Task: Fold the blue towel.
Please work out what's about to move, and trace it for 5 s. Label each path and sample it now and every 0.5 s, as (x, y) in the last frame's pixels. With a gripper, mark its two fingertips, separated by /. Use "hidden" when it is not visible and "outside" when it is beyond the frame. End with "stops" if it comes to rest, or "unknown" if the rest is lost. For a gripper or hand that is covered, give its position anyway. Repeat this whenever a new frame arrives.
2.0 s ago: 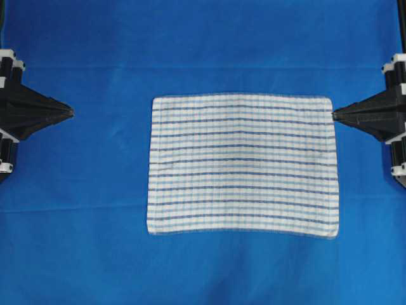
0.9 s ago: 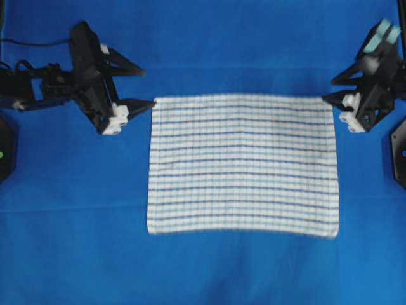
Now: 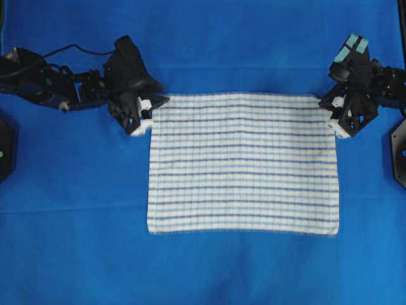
blue-striped white towel: (243, 163) (244, 163) (244, 163) (245, 179) (245, 193) (244, 197) (243, 200) stops
robot's left gripper: (164, 95)/(167, 104) (163, 100)/(164, 103) (169, 100)/(169, 103) (167, 150)/(167, 153) (162, 200)/(162, 203) (159, 221)/(158, 225) (159, 204)/(155, 227) (162, 166)/(161, 198) (160, 157)/(161, 188) (160, 156)/(161, 180) (157, 171)/(157, 174)
robot's right gripper: (321, 108)/(328, 98) (320, 102)/(327, 92) (325, 101)/(331, 91) (327, 144)/(331, 132) (339, 195)/(340, 182) (337, 215)/(337, 202) (332, 227)/(332, 194) (326, 193)/(331, 158) (330, 177)/(340, 145) (327, 177)/(336, 148) (324, 171)/(327, 159)

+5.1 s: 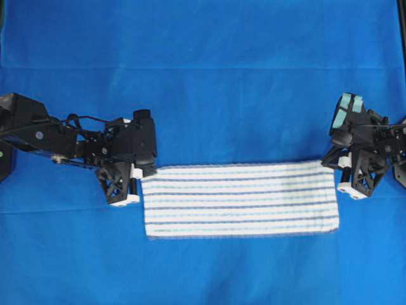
blue-striped white towel: (240, 200) (239, 180) (246, 151) (249, 129) (255, 116) (257, 109) (281, 120) (294, 125) (269, 129) (259, 129) (247, 133)
robot's left gripper: (154, 171)/(154, 173) (155, 157)/(155, 160) (150, 152)/(150, 155) (177, 175)/(177, 178) (222, 193)/(222, 196) (247, 199)/(247, 203) (294, 207)/(293, 210) (310, 209)/(310, 212) (258, 204)/(258, 207) (254, 194)/(253, 216) (230, 165)/(231, 200)
robot's right gripper: (324, 170)/(327, 158) (328, 159)/(331, 146) (339, 148)/(341, 134) (326, 90)/(333, 78) (301, 43)/(310, 33) (270, 28)/(279, 17) (295, 26)/(305, 16) (282, 31)/(291, 20) (241, 37)/(248, 26) (236, 42)/(245, 28) (244, 47)/(263, 17)

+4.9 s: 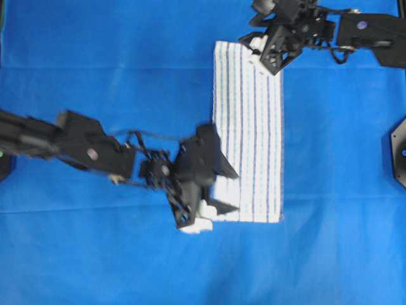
blue-striped white towel: (247, 133) (247, 133) (247, 133) (247, 133) (247, 133) (247, 132) (247, 130) (248, 125) (248, 116) (248, 112) (247, 137)
robot's left gripper: (239, 177)/(239, 211) (197, 102)/(201, 137) (167, 80)/(172, 115) (176, 57)/(186, 95) (198, 34)/(215, 67) (209, 31)/(227, 60) (219, 41)/(223, 47) (221, 44)/(223, 47) (225, 20)/(227, 22) (225, 26)/(227, 29) (219, 91)/(220, 95)
robot's right gripper: (236, 48)/(255, 18) (279, 61)/(296, 27) (305, 90)/(317, 54) (298, 80)/(314, 46) (277, 58)/(298, 29) (267, 58)/(288, 33) (273, 51)/(280, 42) (273, 53)/(280, 44) (276, 33)/(284, 25) (276, 38)/(283, 28) (278, 97)/(283, 85)

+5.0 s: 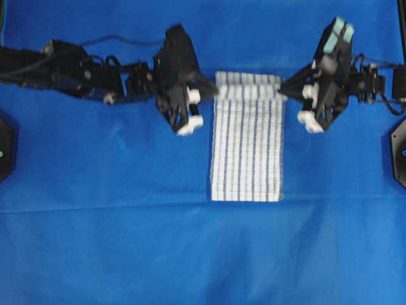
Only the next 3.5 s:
blue-striped white towel: (247, 137) (247, 149) (247, 151) stops
robot's left gripper: (219, 91)/(220, 95) (222, 151)/(222, 155) (216, 173)/(216, 177) (216, 170)/(217, 180) (202, 150)/(203, 184) (152, 127)/(150, 165) (82, 108)/(78, 148) (64, 112)/(59, 151)
robot's right gripper: (278, 97)/(283, 85) (279, 148)/(281, 136) (277, 172)/(278, 159) (272, 176)/(274, 160) (276, 189)/(279, 153) (318, 156)/(321, 114) (350, 142)/(354, 100) (349, 146)/(352, 105)

